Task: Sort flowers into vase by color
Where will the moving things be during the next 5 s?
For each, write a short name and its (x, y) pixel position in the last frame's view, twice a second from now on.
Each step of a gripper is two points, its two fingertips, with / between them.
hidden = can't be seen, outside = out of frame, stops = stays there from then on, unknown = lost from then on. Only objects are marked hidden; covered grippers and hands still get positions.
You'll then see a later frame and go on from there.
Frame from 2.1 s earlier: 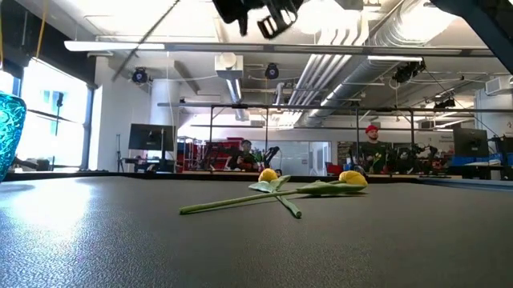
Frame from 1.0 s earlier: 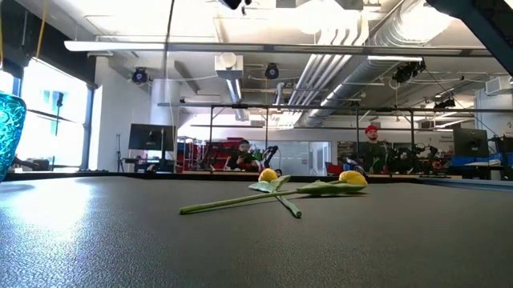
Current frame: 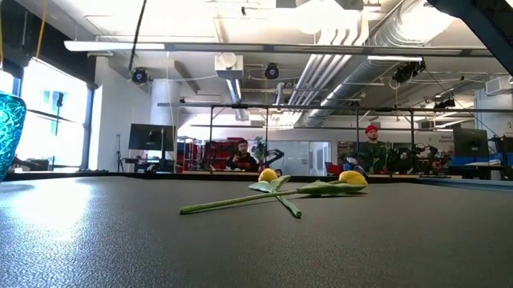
tulip with green stem: (141, 18) (134, 19) (134, 21) (129, 22) (129, 22) (125, 22) (119, 18) (119, 16) hidden hidden hidden

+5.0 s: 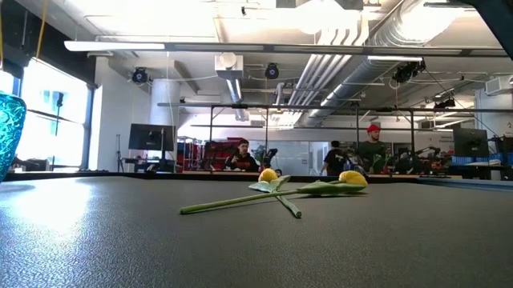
right gripper: outside outside outside outside outside outside (217, 47)/(239, 60) (257, 78)/(281, 83) (269, 117)/(293, 117) (261, 161)/(284, 159) (257, 180)/(274, 178)

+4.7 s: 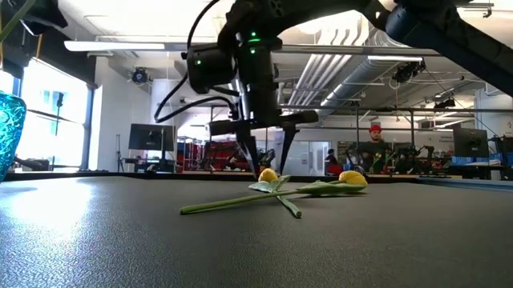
yellow tulip: (273, 189) (272, 189) (259, 190) (207, 155) (162, 95) (141, 38) (126, 19) (111, 20) (95, 20) (87, 18) hidden
right gripper: (258, 178)/(281, 175) (256, 182)/(270, 180) (239, 178)/(246, 178) (201, 133)/(207, 131) (161, 70)/(165, 70) outside outside outside outside outside outside

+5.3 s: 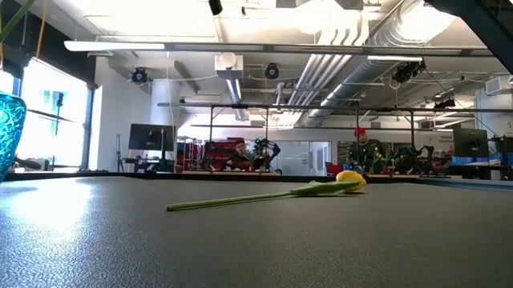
yellow tulip: (289, 193) (289, 193) (289, 193) (289, 193) (289, 193) (289, 193) (292, 193) (300, 194) (302, 192) (312, 186) (322, 180)
right gripper: outside (163, 4)/(166, 6) (163, 5)/(166, 7) (202, 40)/(219, 54) (266, 89)/(289, 92) (312, 149)/(339, 142) (307, 178)/(334, 179) (325, 180)/(348, 180) (331, 177)/(344, 177) (321, 167)/(331, 167) (311, 157)/(318, 157)

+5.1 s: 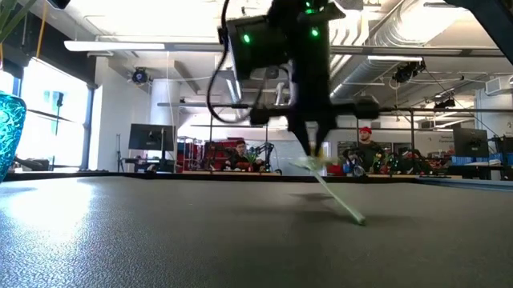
yellow tulip: (323, 179) (263, 86) (185, 16) (159, 16) (146, 13) (147, 12) (141, 13) hidden hidden hidden hidden
right gripper: (309, 156)/(316, 156) (251, 61)/(256, 61) outside outside outside outside outside outside outside outside outside

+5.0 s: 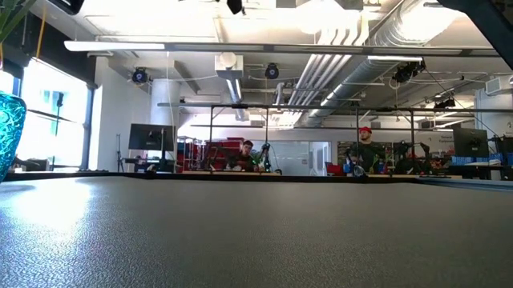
right gripper: outside outside outside outside outside outside outside outside (355, 41)/(444, 19) (354, 44)/(442, 23) (352, 48)/(438, 28)
left gripper: outside outside outside outside outside outside outside outside (68, 0)/(117, 21) (60, 2)/(109, 25) (46, 4)/(96, 31)

